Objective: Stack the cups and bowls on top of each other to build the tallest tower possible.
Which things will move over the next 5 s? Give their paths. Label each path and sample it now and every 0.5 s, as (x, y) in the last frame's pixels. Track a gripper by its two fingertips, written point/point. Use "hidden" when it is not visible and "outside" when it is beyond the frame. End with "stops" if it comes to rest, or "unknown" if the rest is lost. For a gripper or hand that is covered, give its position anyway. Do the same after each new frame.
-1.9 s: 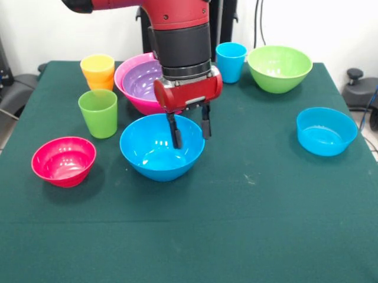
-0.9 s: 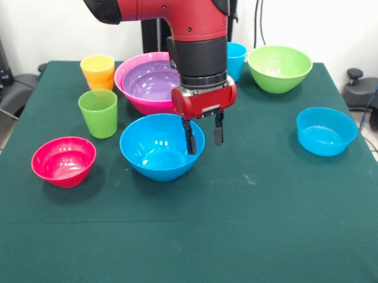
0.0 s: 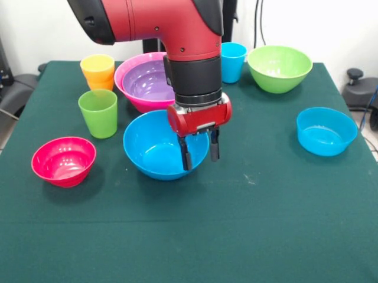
gripper: (216, 160)/(196, 167) (207, 168)/(206, 169) (206, 169)/(206, 169) (217, 166)/(196, 172) (212, 164)/(192, 170) (201, 154)/(180, 159) (189, 144)/(168, 146) (180, 141)/(157, 141) (169, 140)/(146, 139) (162, 141)/(138, 140) (145, 150)/(121, 150)

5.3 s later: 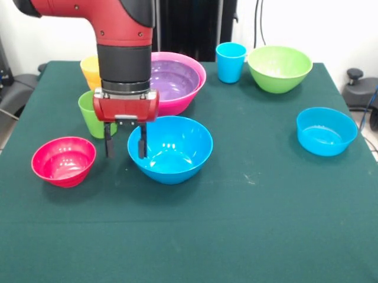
large blue bowl: (170, 149) (172, 149) (176, 147) (176, 147) (176, 147) (176, 147) (177, 147) (187, 146) (202, 152) (207, 154) (210, 130)
gripper: (141, 157)/(118, 157) (171, 165)/(147, 166) (177, 168)/(177, 168) (177, 168)/(175, 168) (179, 167)/(155, 169) (167, 167)/(143, 168) (170, 168)/(148, 170) (177, 170)/(155, 172) (173, 170)/(168, 171) (174, 164)/(171, 164) (179, 137)/(179, 137)

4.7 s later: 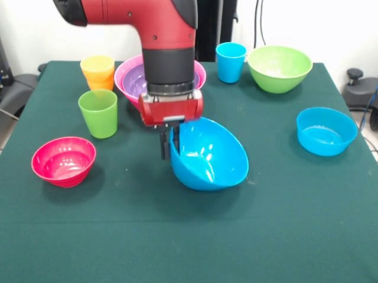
large blue bowl: (209, 154) (213, 121) (229, 110) (231, 102) (207, 76) (189, 53) (187, 45) (182, 45) (164, 49) (158, 56) (154, 69)
gripper: (174, 162)/(172, 162) (181, 128)/(181, 128) (193, 114)/(193, 114) (201, 109)/(201, 109) (181, 84)/(181, 84) (155, 55)/(155, 55) (156, 45)/(156, 45) (158, 45)/(158, 45) (135, 49)/(135, 49) (140, 45)/(139, 46) (150, 40)/(130, 42)

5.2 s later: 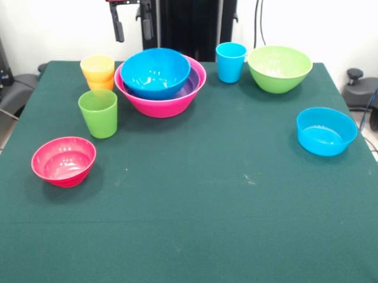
gripper: (150, 37)/(129, 39) (153, 33)/(131, 35) (164, 28)/(142, 30) (192, 27)/(170, 30) (254, 32)/(232, 36) (298, 48)/(280, 53) (285, 61)/(268, 65) (270, 64)/(253, 66) (257, 62)/(239, 64) (255, 59)/(238, 60) (259, 56)/(243, 56)

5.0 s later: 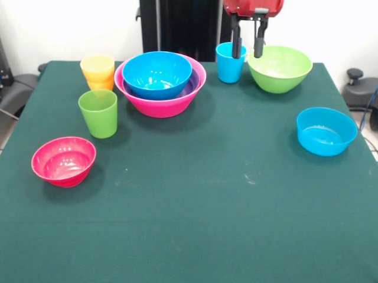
gripper: (259, 56)/(243, 56) (255, 56)/(239, 56) (253, 62)/(238, 63) (264, 55)/(249, 55) (277, 51)/(262, 50) (270, 66)/(255, 66) (263, 77)/(248, 78) (258, 78)/(244, 78) (262, 75)/(247, 75) (271, 62)/(255, 62) (284, 57)/(269, 56)

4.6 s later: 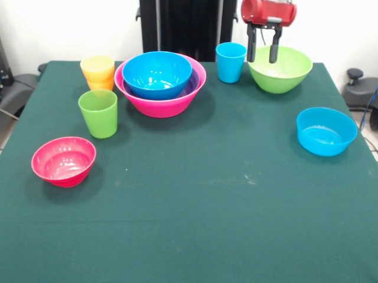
gripper: (273, 61)/(257, 60) (289, 54)/(275, 53) (293, 50)/(279, 49) (280, 55)/(265, 54) (272, 64)/(258, 63) (267, 69)/(253, 68) (267, 71)/(254, 70) (267, 75)/(254, 73) (265, 80)/(252, 78) (269, 79)/(255, 77) (280, 65)/(265, 66)

